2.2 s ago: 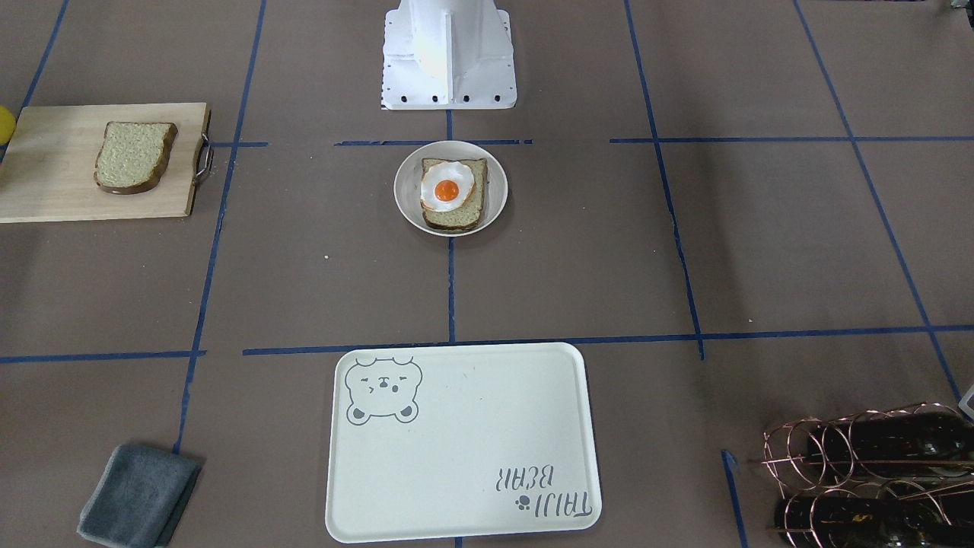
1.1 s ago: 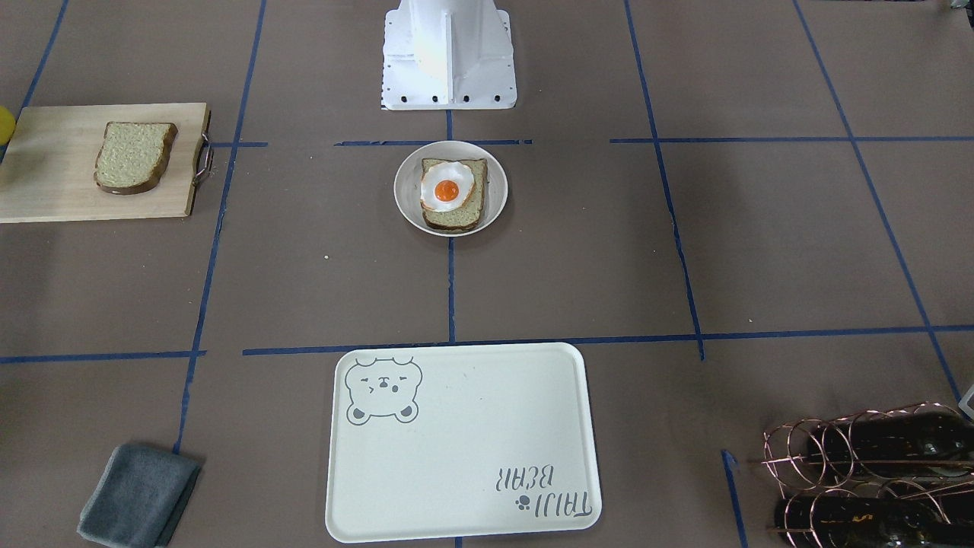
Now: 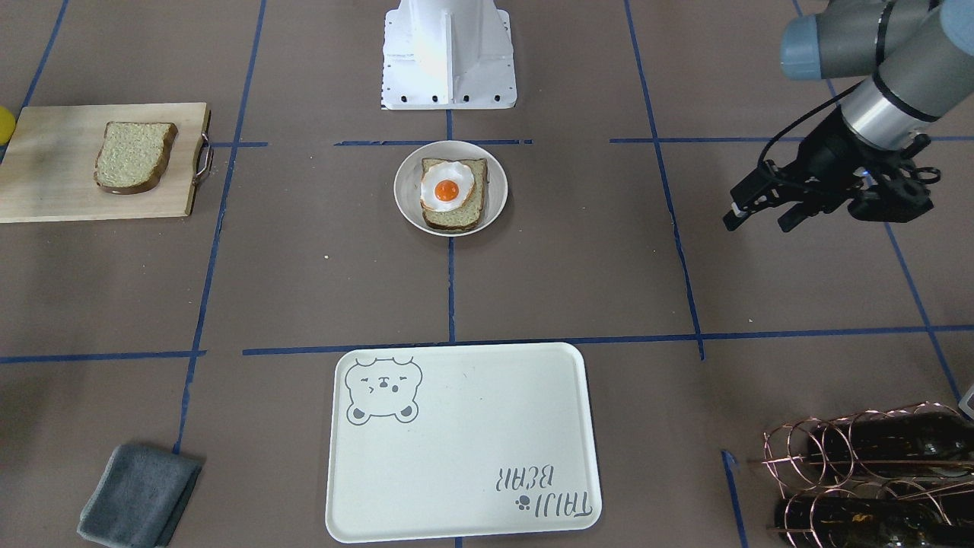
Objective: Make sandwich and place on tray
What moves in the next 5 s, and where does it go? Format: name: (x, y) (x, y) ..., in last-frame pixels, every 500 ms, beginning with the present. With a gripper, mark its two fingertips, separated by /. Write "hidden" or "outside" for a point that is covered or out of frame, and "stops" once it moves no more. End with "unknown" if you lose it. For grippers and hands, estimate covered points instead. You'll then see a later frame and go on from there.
robot's left gripper: (778, 229)/(728, 227) (669, 214)/(622, 214) (599, 200)/(553, 201) (577, 194)/(530, 195) (565, 197)/(519, 198) stops
robot's right gripper: outside (61, 180)/(9, 181) (98, 173)/(47, 174) (105, 164)/(54, 167) (116, 160)/(71, 164) (116, 152)/(79, 155) (117, 151)/(90, 154) (121, 152)/(94, 155) (111, 155)/(104, 156) stops

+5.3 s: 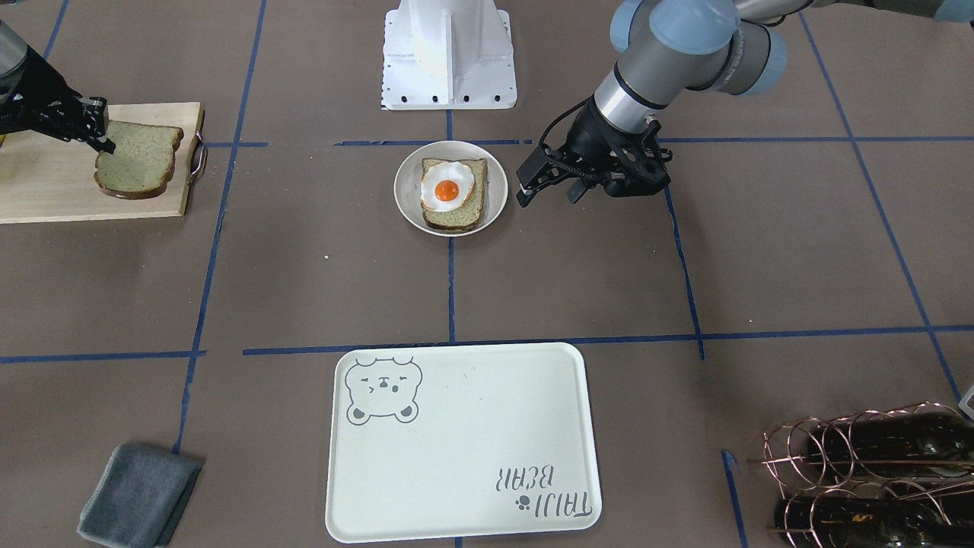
plain bread slice: (139, 158) (163, 161) (268, 164) (382, 167) (440, 184) (454, 196) stops
robot's left gripper: (568, 201)/(521, 203) (568, 203)/(522, 205) (567, 202)/(521, 205) (568, 202)/(523, 205) (569, 202)/(523, 205) (568, 202)/(522, 205) (554, 204)/(508, 206) (525, 193)/(497, 193) (515, 188)/(491, 189) (510, 187)/(491, 187) (502, 187)/(497, 187)
robot's right gripper: (112, 153)/(108, 154) (134, 155)/(131, 156) (241, 174)/(238, 176) (365, 167)/(361, 168) (426, 183)/(423, 184) (431, 192)/(428, 193) (439, 176)/(411, 184) (411, 171)/(359, 183) (376, 179)/(323, 188) (359, 175)/(303, 181) (351, 179)/(295, 184)

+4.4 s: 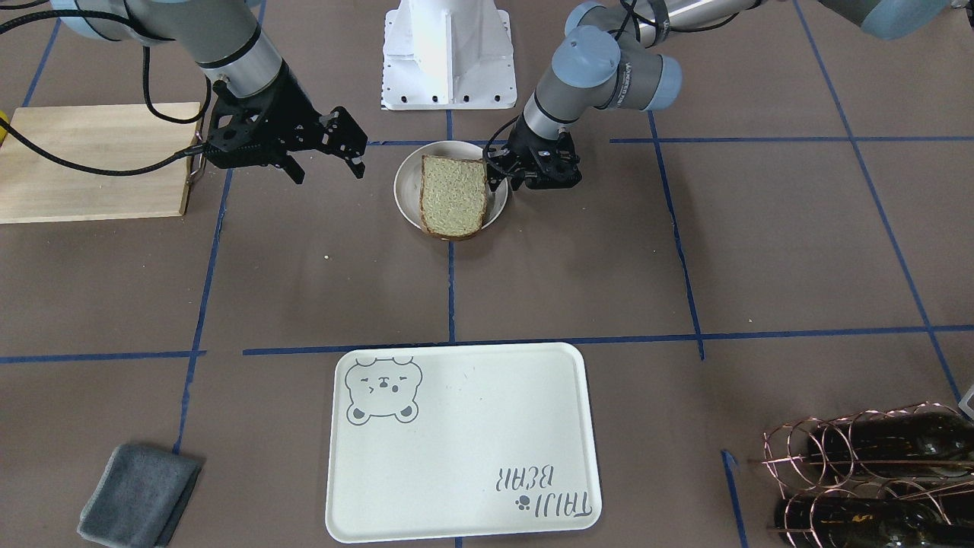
plain bread slice: (455, 198) (458, 196) (449, 200) (452, 233) (467, 293) (481, 354) (485, 403) (485, 434) (486, 450) stops
round white plate: (450, 189) (452, 189) (446, 192) (447, 223) (455, 280) (463, 338) (466, 390) (466, 422) (465, 437) stops
bread slice with fried egg: hidden (455, 196) hidden hidden hidden (463, 332) (463, 382) (462, 413) (461, 429) stops
robot's left gripper: (511, 187)/(491, 187) (502, 187)/(497, 187) (497, 182)/(494, 182) (495, 186)/(492, 186) (503, 218)/(501, 218) (503, 293)/(501, 294) (508, 355)/(507, 357) (499, 377)/(498, 379) (497, 377)/(494, 381) (539, 311)/(510, 337) (625, 257)/(577, 270)
robot's right gripper: (360, 175)/(305, 181) (353, 178)/(297, 183) (326, 183)/(267, 187) (270, 176)/(204, 180) (176, 174)/(105, 180) (68, 170)/outside outside outside outside outside outside

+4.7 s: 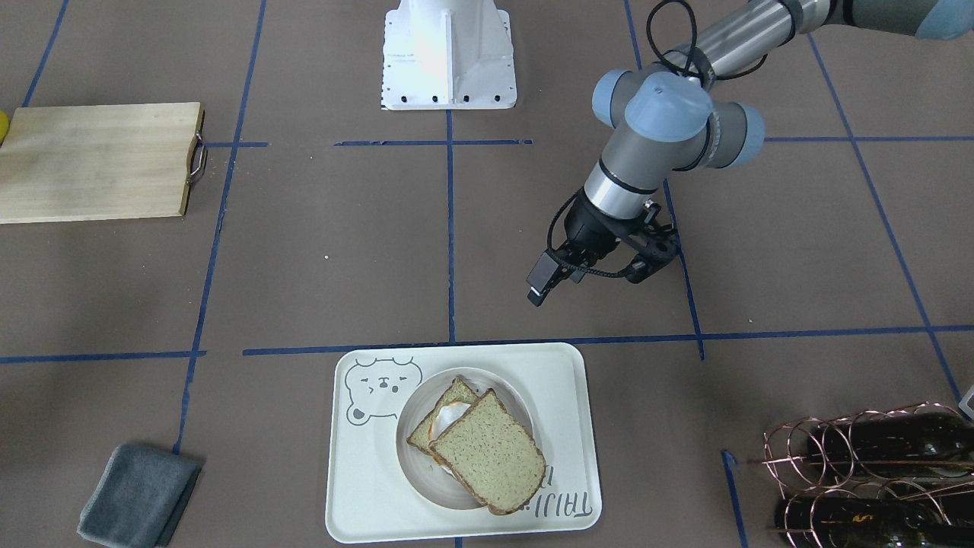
robot's left gripper: (569, 283)/(532, 304) (673, 252)/(619, 262) (822, 252)/(758, 254) outside/(928, 219) outside outside outside stops

